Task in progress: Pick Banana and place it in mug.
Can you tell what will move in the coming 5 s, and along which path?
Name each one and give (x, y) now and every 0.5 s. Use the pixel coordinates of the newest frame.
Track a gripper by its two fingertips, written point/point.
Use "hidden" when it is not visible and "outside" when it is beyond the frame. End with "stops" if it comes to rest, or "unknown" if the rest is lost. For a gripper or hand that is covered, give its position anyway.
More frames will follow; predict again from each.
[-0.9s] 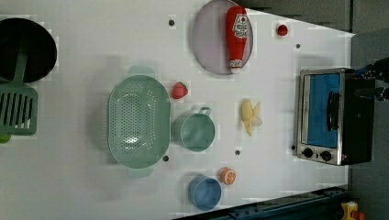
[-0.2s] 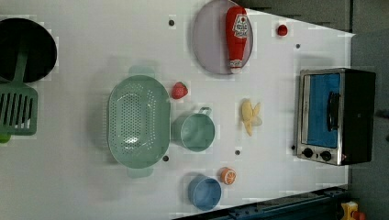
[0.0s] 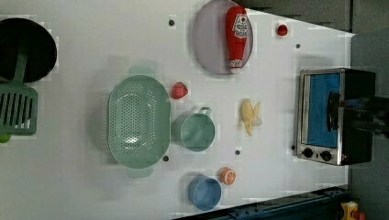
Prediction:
peeled toy banana: (250, 116) (250, 116) (250, 116) (250, 114) (256, 112) (292, 110) (310, 106) (270, 125) (227, 130) (213, 123) (195, 129)
black robot gripper: (339, 104)/(352, 125) (268, 128)/(273, 128) (242, 125)/(250, 127) (243, 122)/(250, 123) (250, 119)/(255, 119) (284, 119)/(290, 118) (300, 117)/(306, 115) (259, 137)/(265, 136) (216, 141)/(222, 140) (201, 134)/(208, 134) (197, 130)/(205, 131)

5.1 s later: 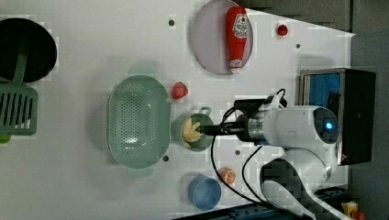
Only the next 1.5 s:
black robot gripper: (197, 129)/(205, 130) (250, 103)/(258, 106) (332, 105)/(348, 115) (377, 108)/(387, 115)

